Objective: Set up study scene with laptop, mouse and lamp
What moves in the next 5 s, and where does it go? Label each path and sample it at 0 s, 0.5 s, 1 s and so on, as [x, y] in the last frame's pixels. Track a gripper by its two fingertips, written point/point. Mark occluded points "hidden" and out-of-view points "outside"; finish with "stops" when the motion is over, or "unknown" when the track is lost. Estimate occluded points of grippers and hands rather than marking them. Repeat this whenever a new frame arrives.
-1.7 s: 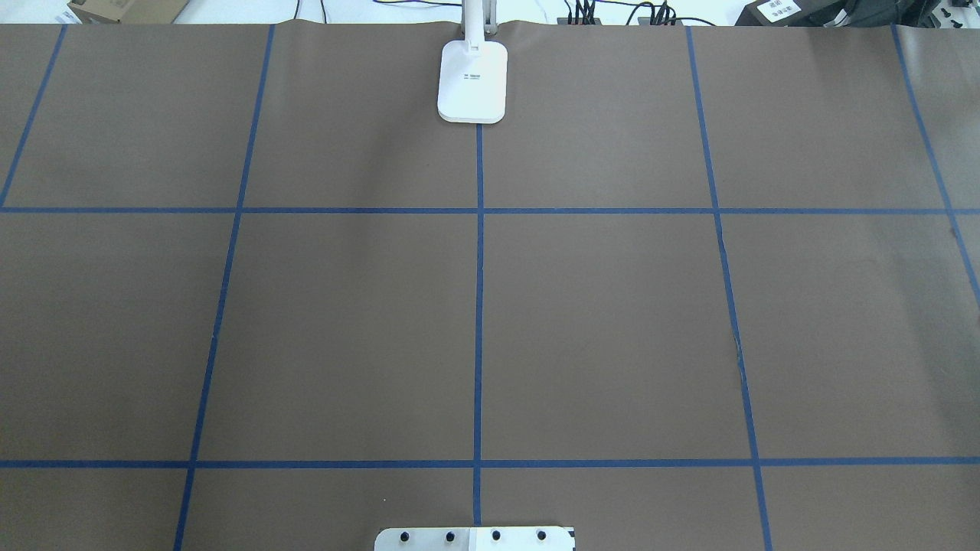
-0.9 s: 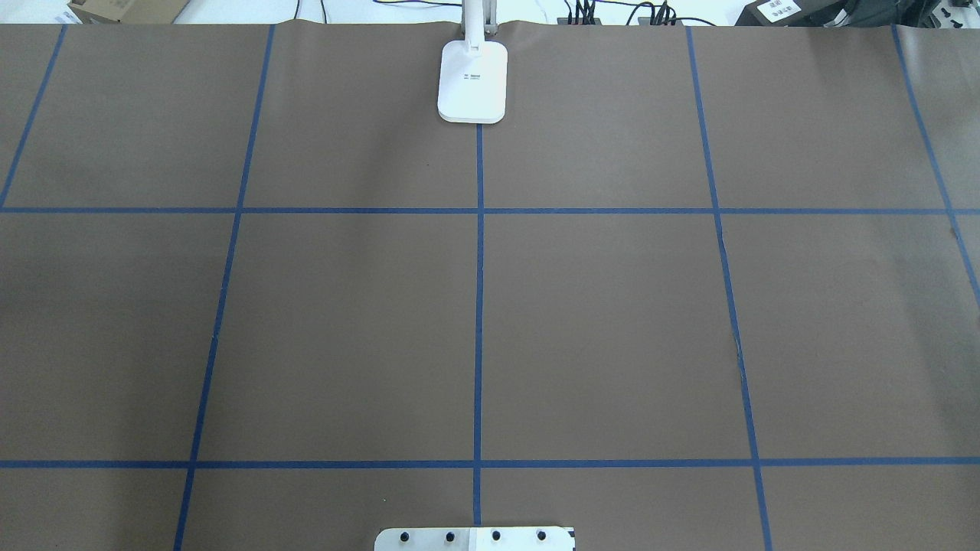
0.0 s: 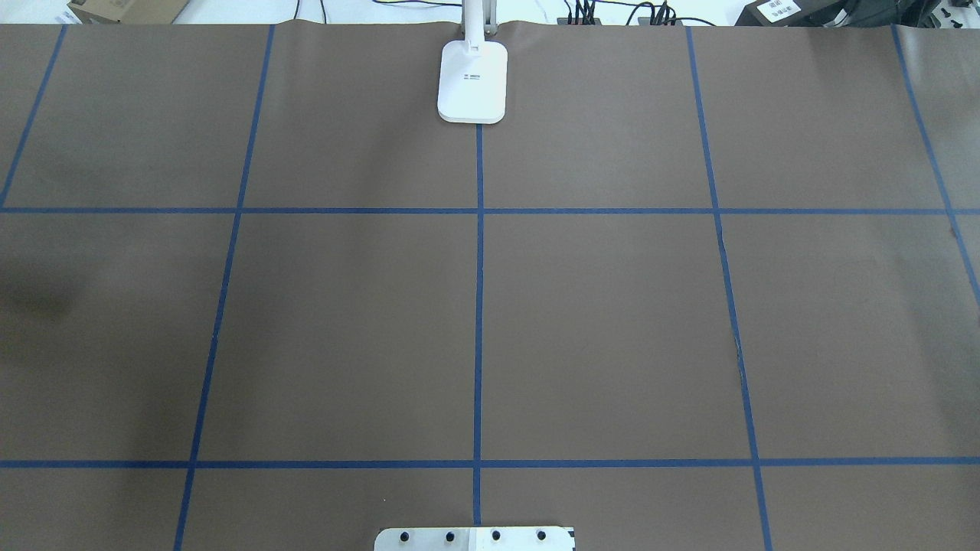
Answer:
grey laptop: hidden hidden hidden [264, 121] [354, 156] [431, 187] [447, 197] [463, 207] [471, 208] [460, 201] [454, 198]
robot's left gripper: outside outside outside [177, 12]/[177, 9] [313, 61]/[313, 59] [383, 99]/[383, 97] [414, 117]/[414, 115] [440, 122]/[439, 120] [452, 121]/[452, 119] [437, 116]/[437, 114] [424, 110]/[424, 108]

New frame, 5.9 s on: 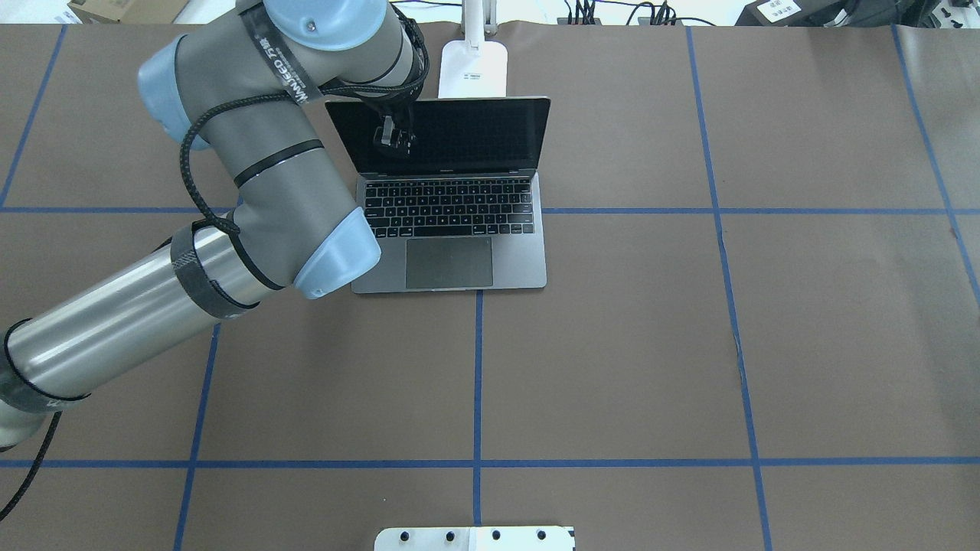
robot's left gripper: [410, 136]/[418, 81] [347, 163]/[376, 96] [236, 194]/[291, 147] [111, 211]/[186, 197] outside/[62, 212] outside outside outside outside outside outside

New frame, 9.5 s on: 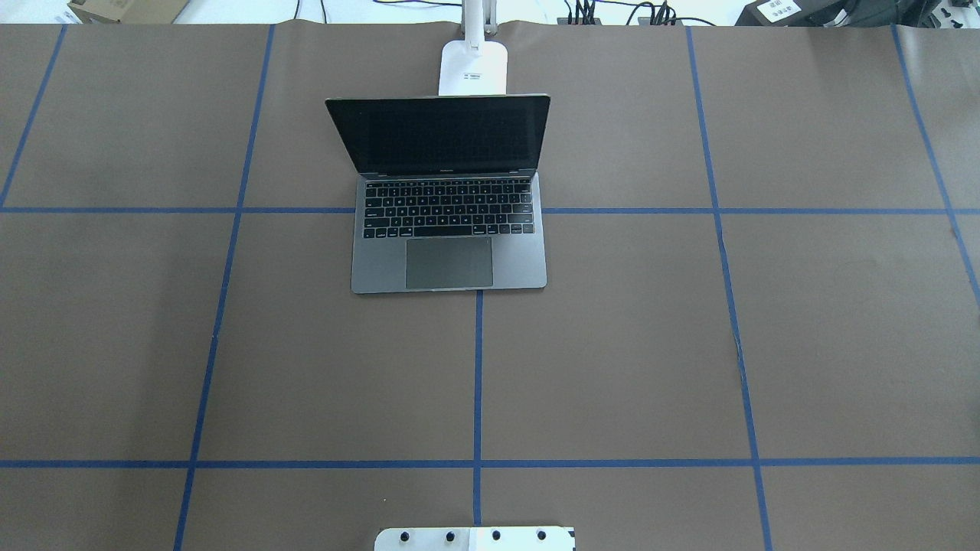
black mouse pad: hidden hidden hidden hidden [788, 278] [700, 272] [669, 262] [632, 251] [602, 244] [589, 241] [593, 247]
robot's right gripper: outside outside outside [950, 305]/[950, 305] [812, 239]/[813, 239] [706, 235]/[706, 235] [669, 225]/[669, 225] [627, 209]/[627, 209] [591, 205]/[591, 205] [580, 202]/[580, 203] [588, 198]/[586, 222]

